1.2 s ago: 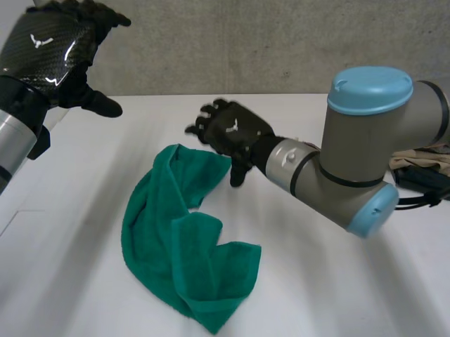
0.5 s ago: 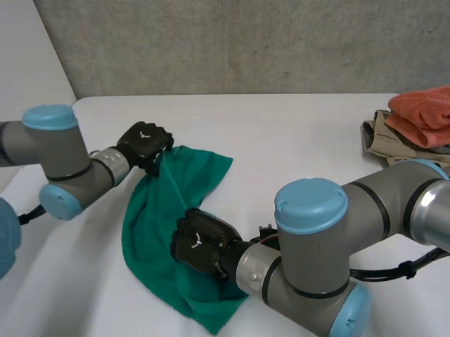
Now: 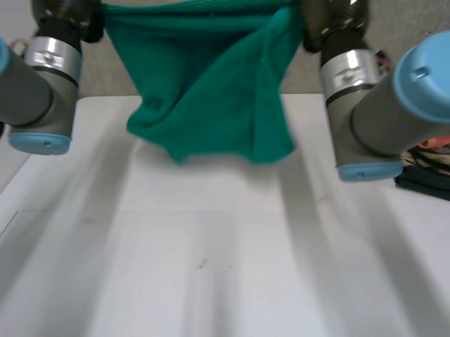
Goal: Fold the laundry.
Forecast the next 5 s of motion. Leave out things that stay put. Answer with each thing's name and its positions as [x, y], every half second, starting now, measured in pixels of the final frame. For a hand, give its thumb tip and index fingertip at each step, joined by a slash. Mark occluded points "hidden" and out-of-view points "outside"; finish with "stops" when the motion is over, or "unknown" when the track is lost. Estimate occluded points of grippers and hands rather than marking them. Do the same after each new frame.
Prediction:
green towel: [207, 79] [225, 143] [218, 152] [214, 164] [214, 140] [215, 115] [216, 168] [213, 159] [209, 150] [213, 159] [211, 171]
left robot hand: [101, 25]/[105, 11] [162, 197]/[168, 172] [167, 188]/[175, 155] [149, 149]/[154, 128] [102, 77]/[105, 62] [103, 74]/[106, 59] [135, 177]/[138, 159] [120, 158]/[123, 142] [106, 139]/[107, 124] [105, 141]/[108, 127] [117, 156]/[122, 141]
right robot hand: [303, 28]/[297, 11] [299, 162]/[290, 150] [288, 96]/[279, 78] [288, 69]/[278, 48] [306, 82]/[295, 66] [308, 75]/[296, 57] [299, 172]/[280, 153] [308, 155]/[296, 137] [318, 139]/[312, 122] [330, 132]/[325, 117] [331, 146]/[322, 123]

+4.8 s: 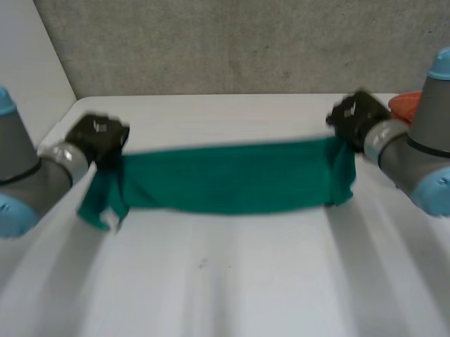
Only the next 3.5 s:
green towel: [221, 180] [195, 157] [169, 135] [162, 133] [200, 156] [214, 111] [216, 131] [217, 150]
left robot hand: [118, 161]/[123, 147] [116, 147]/[121, 131] [114, 132]/[119, 114] [127, 54]/[117, 34] [79, 112]/[80, 97] [94, 49]/[95, 34] [102, 116]/[103, 97] [109, 183]/[111, 161]
right robot hand: [340, 138]/[330, 124] [319, 160]/[309, 123] [299, 182]/[288, 121] [232, 197]/[238, 152] [368, 92]/[360, 76] [345, 46]/[338, 29] [347, 99]/[340, 83] [349, 152]/[342, 137]

